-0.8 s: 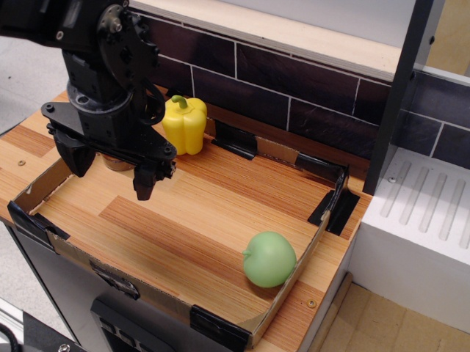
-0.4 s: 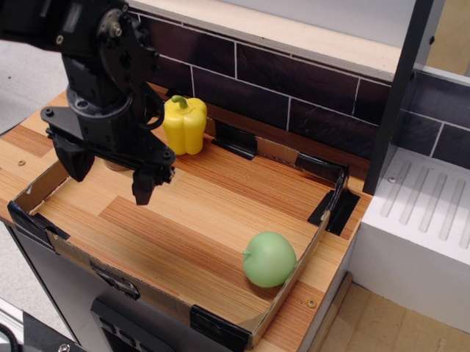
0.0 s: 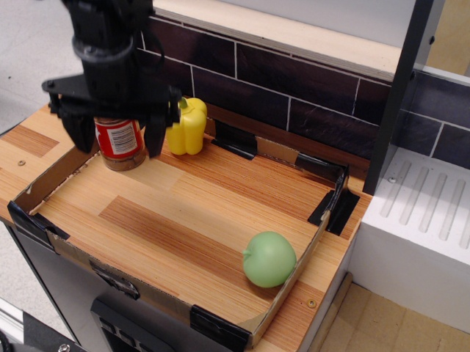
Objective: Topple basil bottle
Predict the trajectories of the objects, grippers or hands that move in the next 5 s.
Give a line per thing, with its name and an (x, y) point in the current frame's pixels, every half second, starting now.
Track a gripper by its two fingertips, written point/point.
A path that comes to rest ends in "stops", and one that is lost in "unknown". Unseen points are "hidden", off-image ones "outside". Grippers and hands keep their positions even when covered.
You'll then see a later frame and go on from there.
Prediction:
spice bottle with red cap: (114, 119) (114, 119) (114, 119) (113, 121) (123, 145) (132, 169) (141, 194) (160, 224) (156, 219) (144, 212) (146, 222)
black robot gripper: (85, 151)/(154, 156) (82, 121)/(145, 114) (76, 103)/(138, 89) (75, 106)/(137, 92) (79, 129)/(143, 110) (84, 152)/(149, 129) (88, 175)/(155, 147) (105, 206)/(167, 175) (103, 202)/(158, 173) (95, 195)/(148, 171) (101, 202)/(157, 182)

